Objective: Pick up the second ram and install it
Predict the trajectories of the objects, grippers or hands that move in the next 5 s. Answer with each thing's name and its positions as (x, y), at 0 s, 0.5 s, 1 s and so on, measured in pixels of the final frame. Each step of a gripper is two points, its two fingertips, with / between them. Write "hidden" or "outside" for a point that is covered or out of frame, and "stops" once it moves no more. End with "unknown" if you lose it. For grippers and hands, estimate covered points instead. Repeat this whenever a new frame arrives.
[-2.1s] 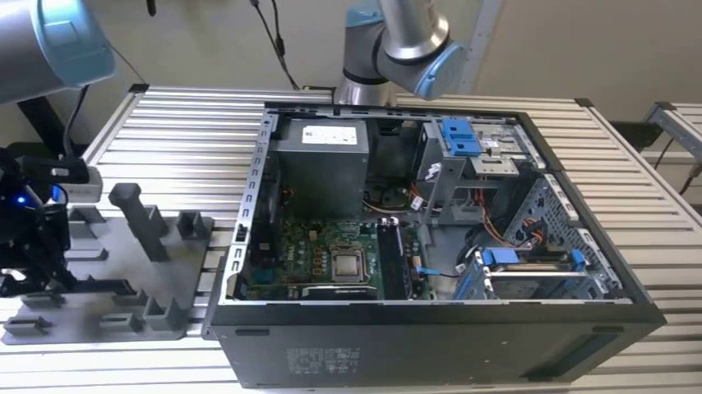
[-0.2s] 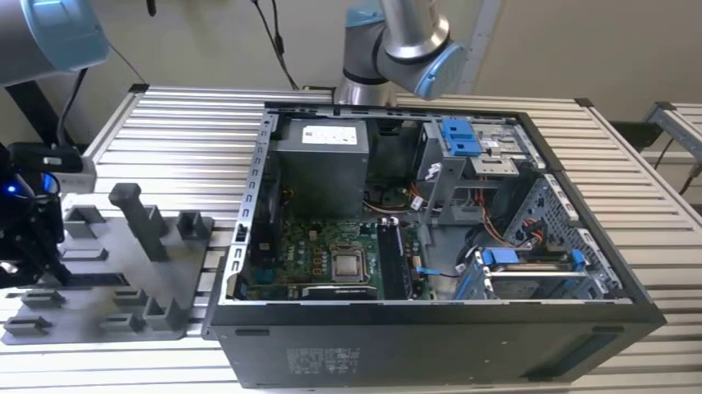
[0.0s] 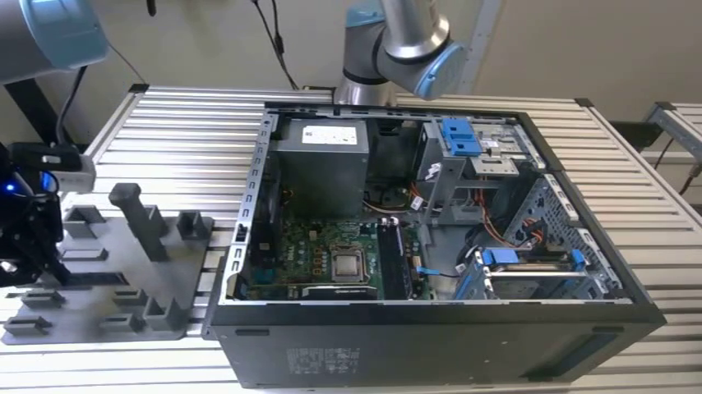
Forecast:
RAM stick: (68, 279) (67, 278) (66, 277) (65, 276) (64, 274) (62, 273) (61, 271) (59, 268) (56, 264) (53, 261) (50, 258)
gripper: (59, 285)/(57, 287) (57, 283)/(56, 286) (56, 282)/(55, 285) (55, 281)/(54, 284) (54, 280)/(53, 283) (53, 279)/(52, 282) (50, 276)/(49, 279) (48, 274)/(46, 276) (44, 270)/(43, 273) (41, 267)/(40, 270) (38, 264)/(36, 267)

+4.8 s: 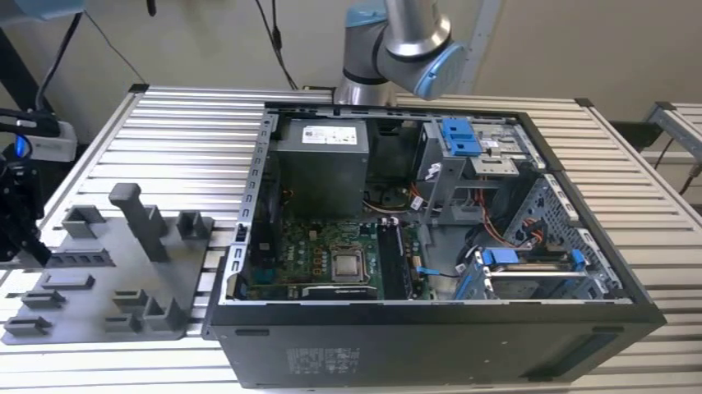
RAM stick: (52, 259) (48, 256) (46, 253) (43, 250) (40, 246) (37, 243) (35, 240) (32, 238) (30, 236) (28, 233) (25, 230)
gripper: (39, 265)/(37, 268) (36, 262)/(34, 265) (32, 259)/(30, 261) (29, 255)/(27, 258) (26, 252)/(24, 255) (22, 249)/(20, 252) (20, 246)/(18, 249) (18, 244)/(16, 247) (15, 242)/(13, 245) (12, 239)/(10, 242) (9, 235)/(6, 238)

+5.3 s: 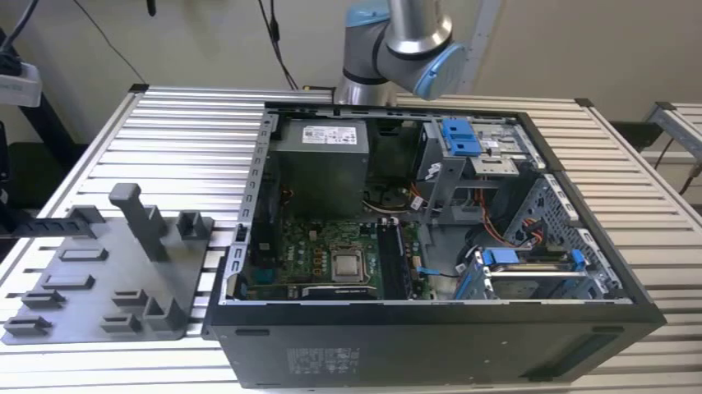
RAM stick: (23, 228) (19, 224) (14, 220) (8, 213) (3, 206) (0, 198) (0, 191) (0, 184) (0, 178) (0, 171) (0, 164)
gripper: (6, 233)/(4, 236) (3, 230)/(1, 233) outside outside outside outside outside outside outside outside outside

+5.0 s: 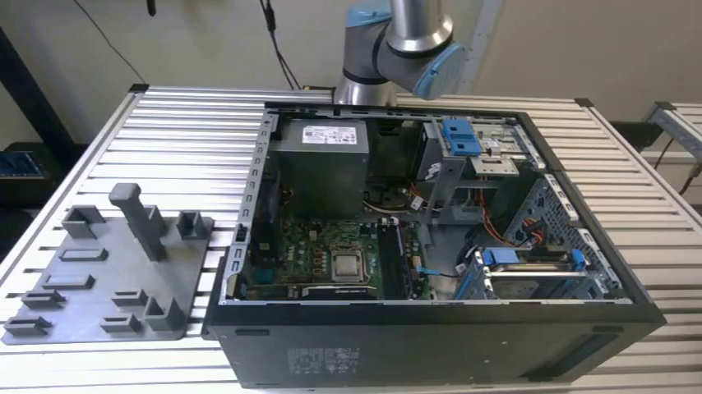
RAM stick: (0, 164) (0, 163) (0, 161) (0, 160) (0, 159) (0, 159) (0, 159) (0, 159) (5, 159) (17, 159) (29, 160)
gripper: outside outside outside outside outside outside outside outside outside (4, 166)/(1, 169) (17, 166)/(14, 169)

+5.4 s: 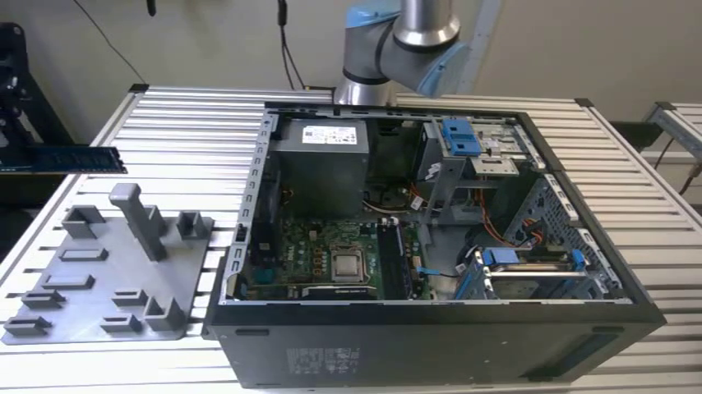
RAM stick: (38, 160) (53, 160) (68, 160) (85, 160) (102, 160) (115, 160) (128, 160) (142, 160) (157, 161) (171, 161) (184, 161)
gripper: (27, 166)/(25, 169) (42, 166)/(39, 168) (58, 165)/(56, 168) (75, 165)/(73, 168) (90, 165)/(88, 168) (106, 165)/(104, 168) (120, 165)/(118, 168) (134, 165)/(132, 168) (148, 165)/(147, 168) (161, 165)/(160, 167) (174, 164)/(173, 167)

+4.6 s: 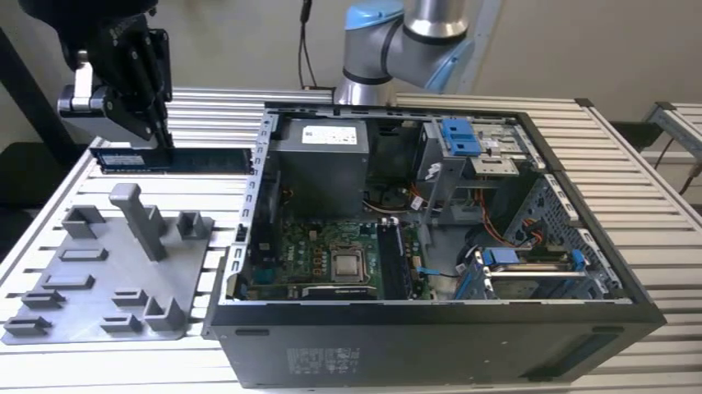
RAM stick: (173, 161) (186, 161) (198, 161) (211, 161) (223, 161) (235, 161) (249, 161) (263, 161) (277, 161) (291, 161) (307, 161)
gripper: (164, 165)/(162, 167) (177, 164)/(176, 167) (189, 164)/(188, 167) (201, 164)/(200, 167) (214, 164)/(213, 167) (226, 164)/(225, 167) (238, 164)/(238, 167) (251, 164)/(251, 167) (265, 164)/(265, 166) (283, 164)/(283, 166) (301, 164)/(301, 166)

